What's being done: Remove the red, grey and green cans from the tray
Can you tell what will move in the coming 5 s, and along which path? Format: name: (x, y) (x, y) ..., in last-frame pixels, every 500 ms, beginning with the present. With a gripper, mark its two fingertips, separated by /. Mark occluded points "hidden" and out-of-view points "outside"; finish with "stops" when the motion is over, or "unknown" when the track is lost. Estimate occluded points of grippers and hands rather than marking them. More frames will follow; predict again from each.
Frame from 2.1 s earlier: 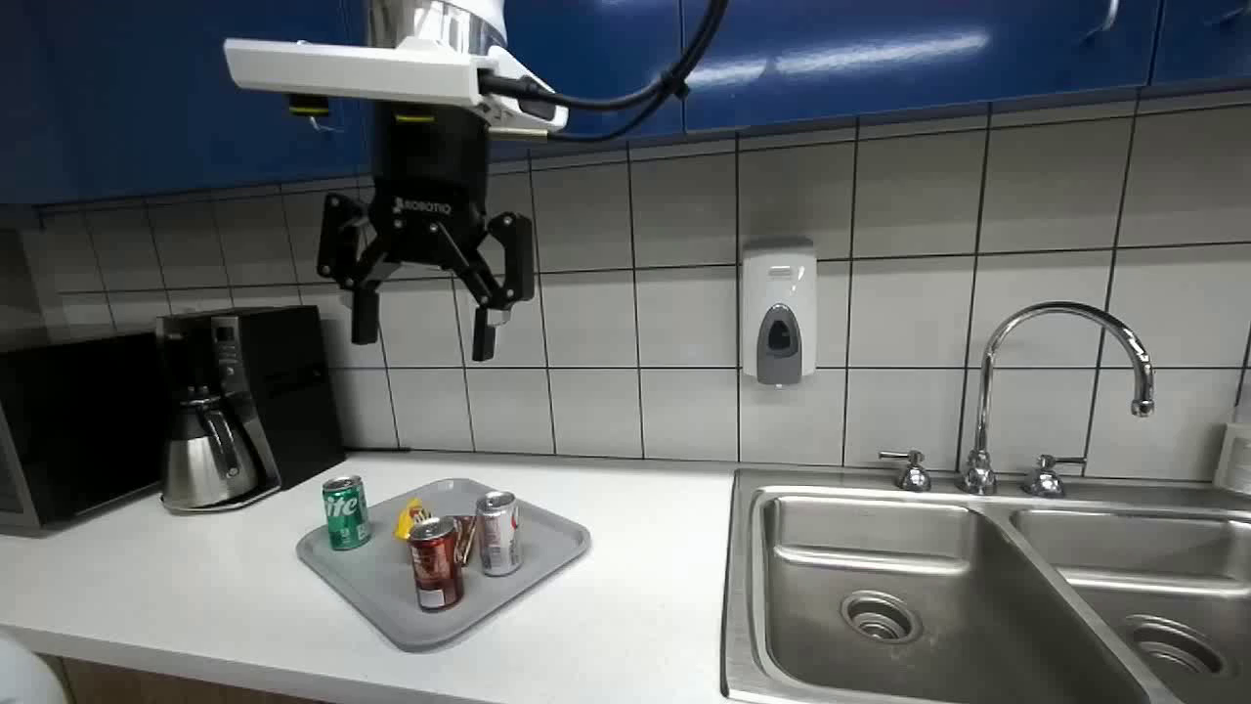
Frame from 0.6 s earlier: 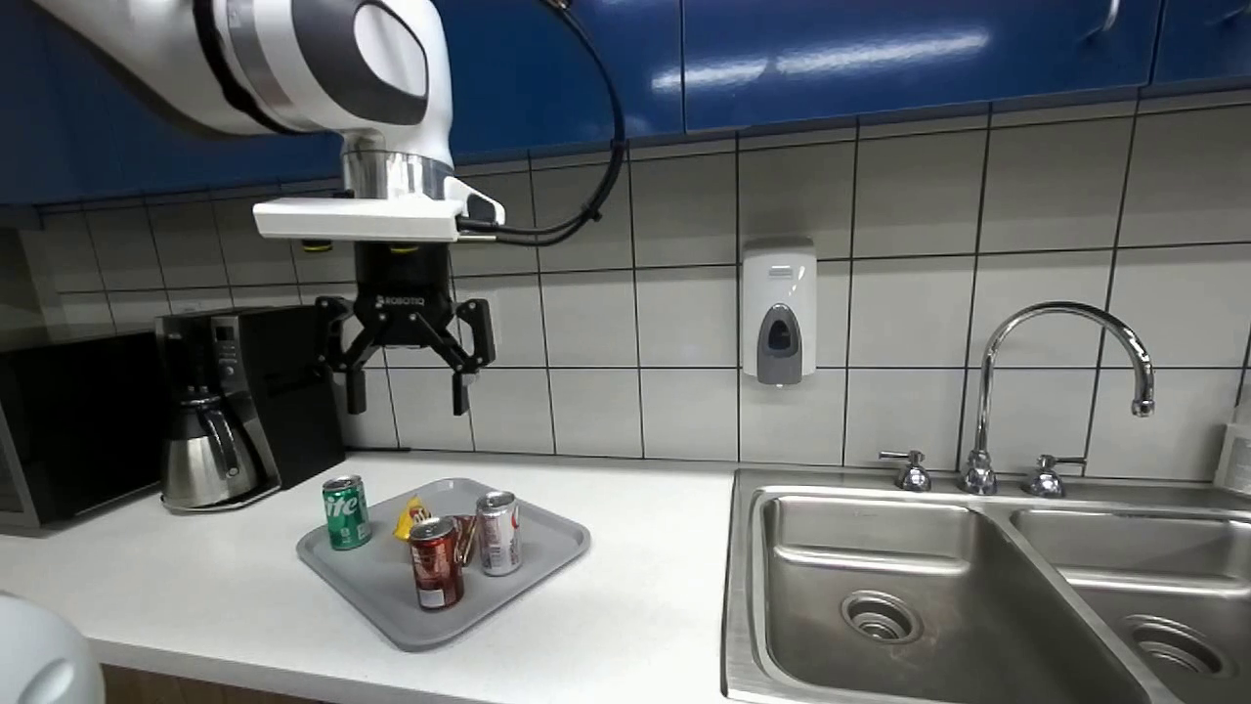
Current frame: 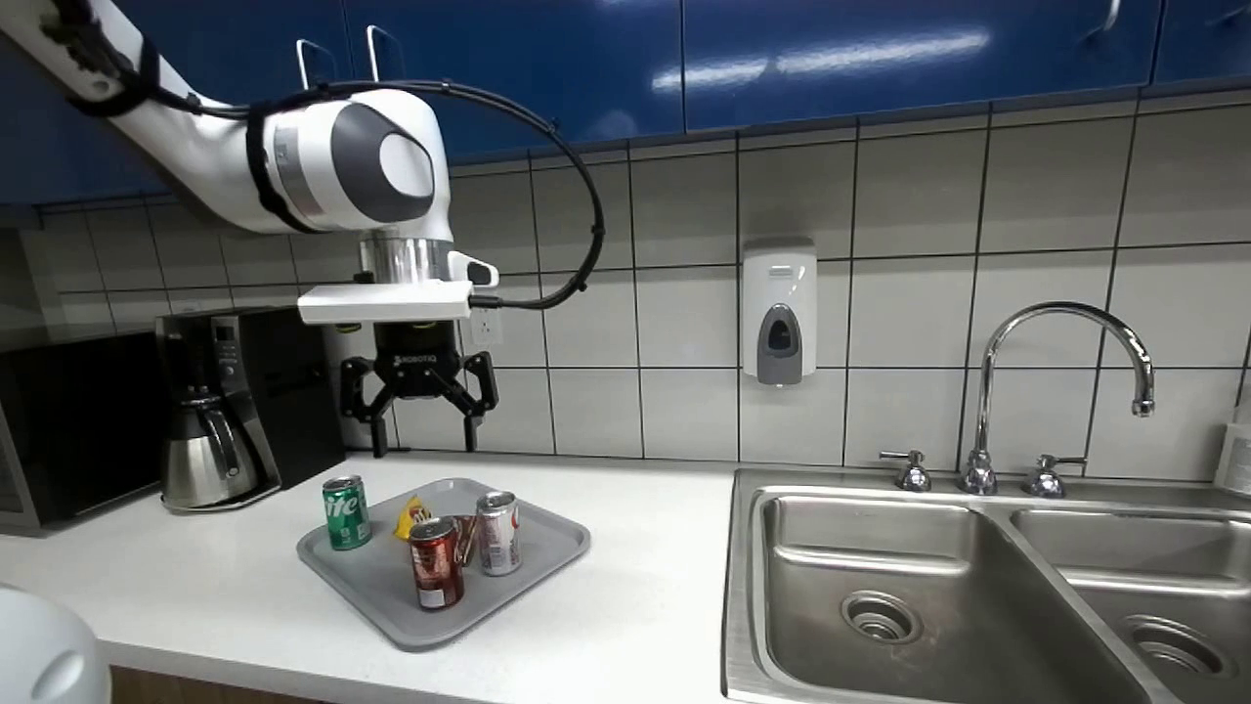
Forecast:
red soda can: (436, 563) (436, 563) (436, 563) (436, 563) (436, 563) (436, 563) (436, 563) (436, 563) (430, 557) (425, 535) (488, 520)
gripper: (471, 449)/(386, 456) (468, 477)/(389, 482) (468, 495)/(392, 500) (468, 498)/(396, 506) (472, 509)/(403, 518) (466, 523)/(396, 532) (466, 535)/(397, 545) (463, 547)/(402, 556) (453, 552)/(407, 558) (447, 526)/(400, 532) (509, 507)/(462, 511)

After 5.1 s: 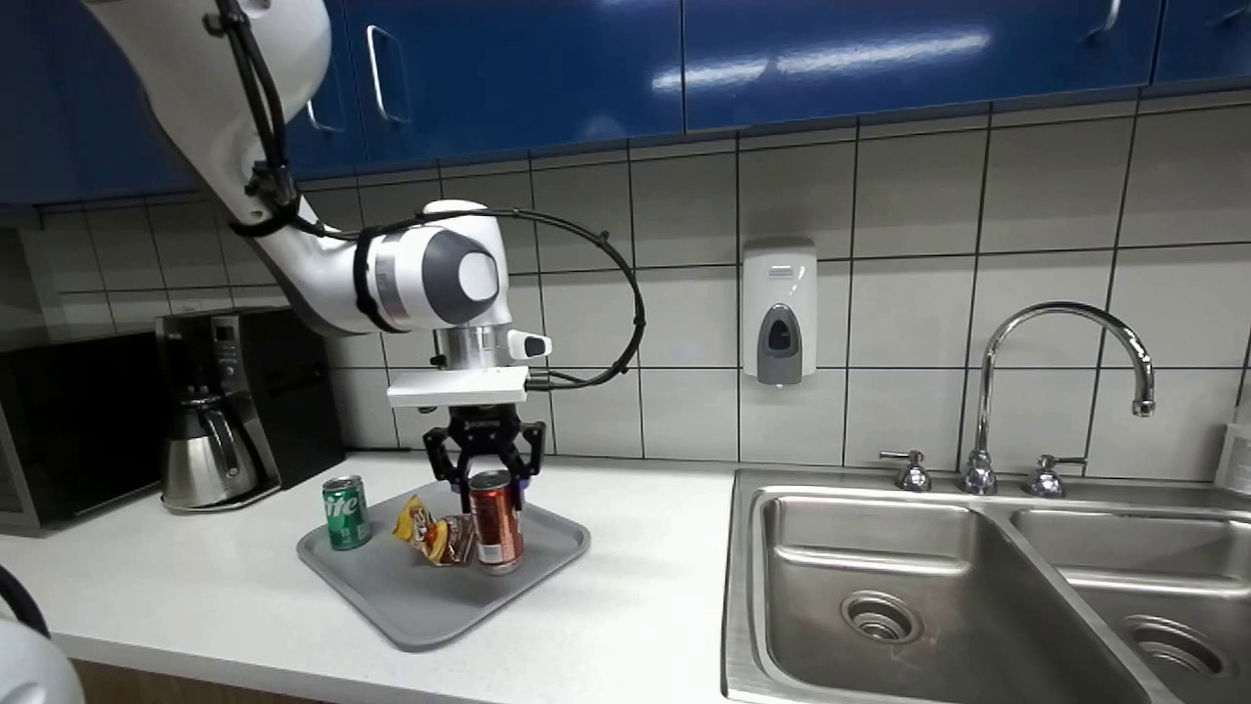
red soda can: (497, 518) (559, 527) (590, 552) (600, 573) stops
gripper: (519, 507)/(472, 511) (583, 516)/(537, 518) (615, 546)/(569, 547) (622, 564)/(577, 566) (633, 537)/(565, 540) (611, 481)/(544, 487) (562, 465)/(496, 473) (540, 463)/(474, 471) (540, 464)/(475, 472) (539, 469)/(475, 477) (538, 479)/(475, 486)

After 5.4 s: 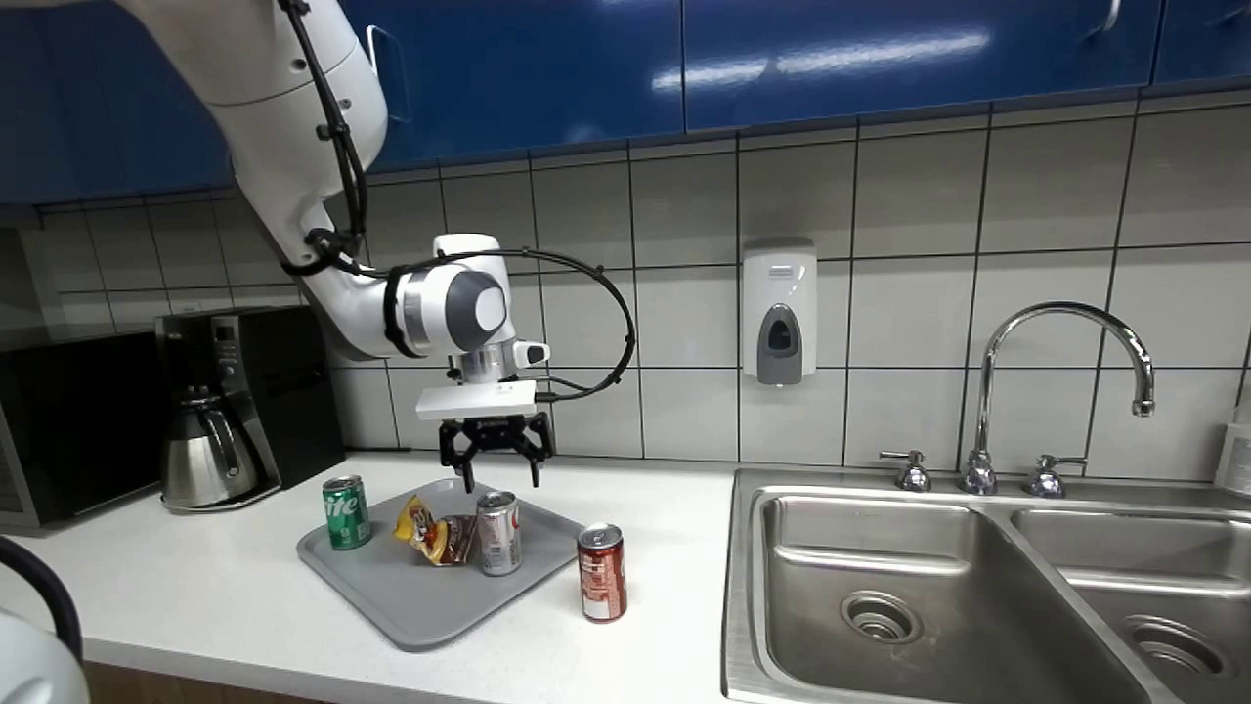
silver-grey soda can: (498, 532) (498, 532) (498, 532) (498, 532) (498, 532) (503, 532) (517, 524) (565, 493) (593, 498) (622, 502) (642, 509)
gripper: (535, 484)/(474, 491) (533, 495)/(473, 502) (532, 505)/(472, 513) (533, 518)/(473, 526) (533, 523)/(473, 532) (524, 528)/(484, 534) (535, 520)/(496, 525) (586, 487)/(548, 492) (625, 473)/(587, 476) (651, 485)/(614, 487) (666, 511)/(629, 511)

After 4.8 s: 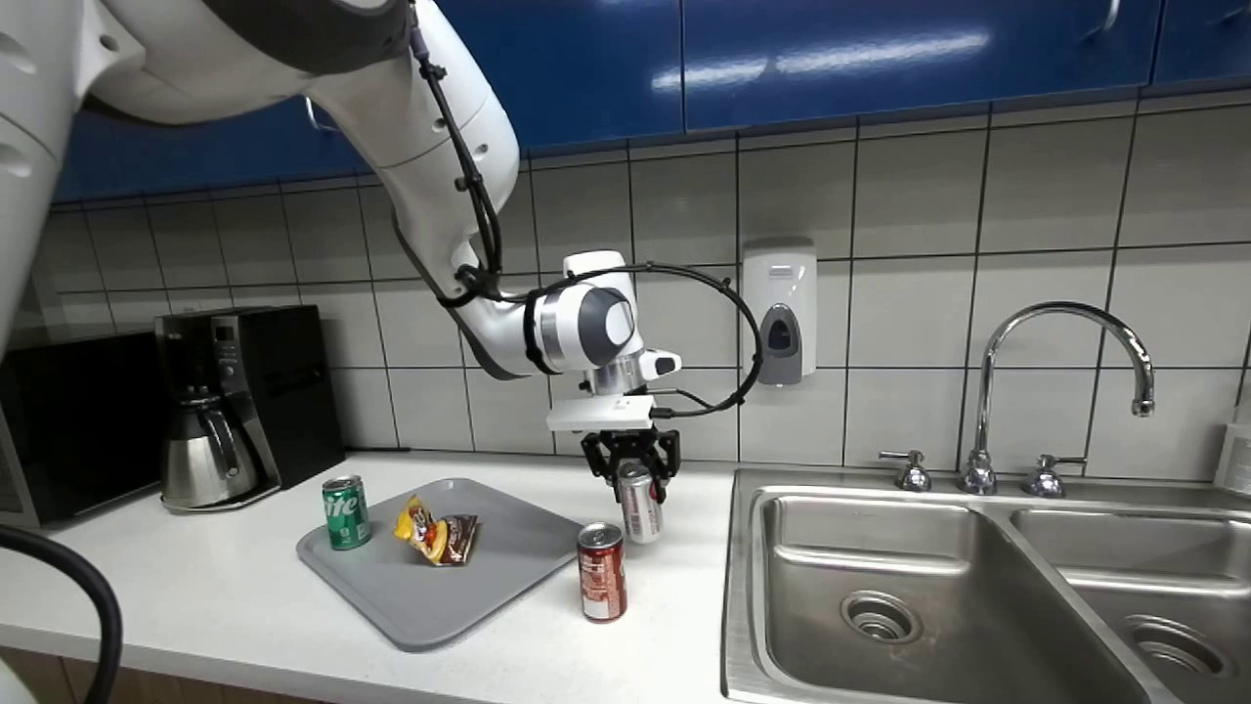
gripper: (661, 500)/(623, 501) (669, 520)/(632, 519) (675, 518)/(629, 517) (678, 507)/(625, 506) (677, 482)/(623, 483) (670, 463)/(616, 466) (645, 450)/(592, 454) (594, 449)/(541, 454) (541, 447)/(488, 454) (509, 448)/(457, 454) (510, 447)/(457, 454)

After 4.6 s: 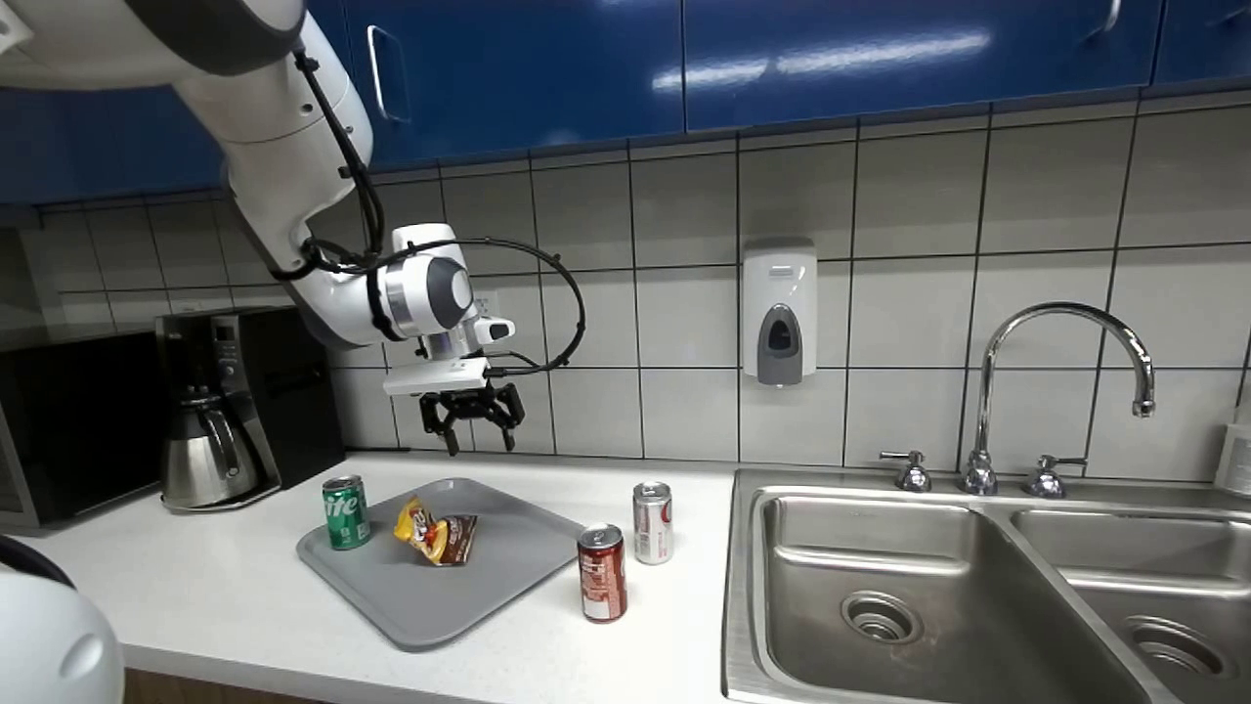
gripper: (510, 447)/(457, 454) (510, 447)/(457, 454) (510, 448)/(457, 454) (493, 445)/(441, 453) (467, 444)/(417, 449) (445, 447)/(397, 450) (418, 451)/(368, 453) (394, 449)/(344, 450) (375, 460)/(324, 460) (373, 471)/(322, 472) (374, 487)/(321, 489)

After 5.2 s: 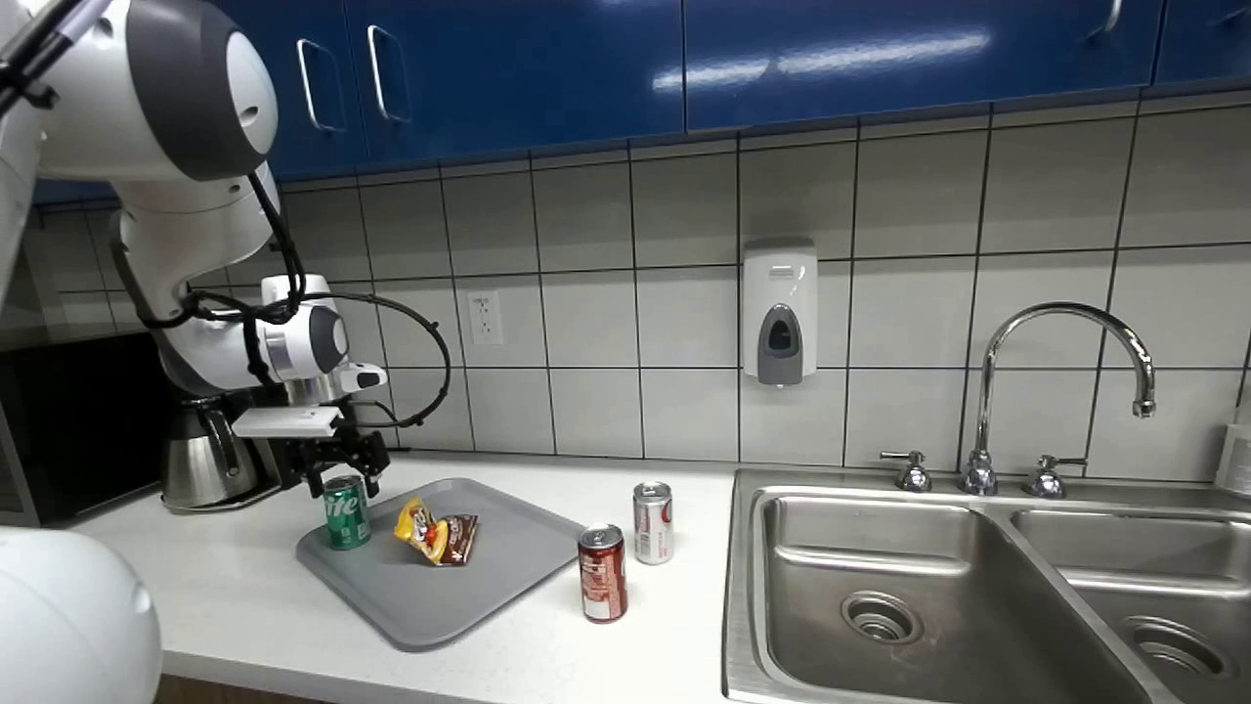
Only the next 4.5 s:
green soda can: (346, 512) (346, 512) (346, 512) (347, 512) (348, 512) (344, 505) (336, 491) stops
gripper: (374, 493)/(322, 494) (375, 497)/(322, 499) (378, 499)/(326, 502) (377, 501)/(331, 503) (371, 504)/(336, 506) (374, 491)/(339, 493) (365, 475)/(330, 478) stops

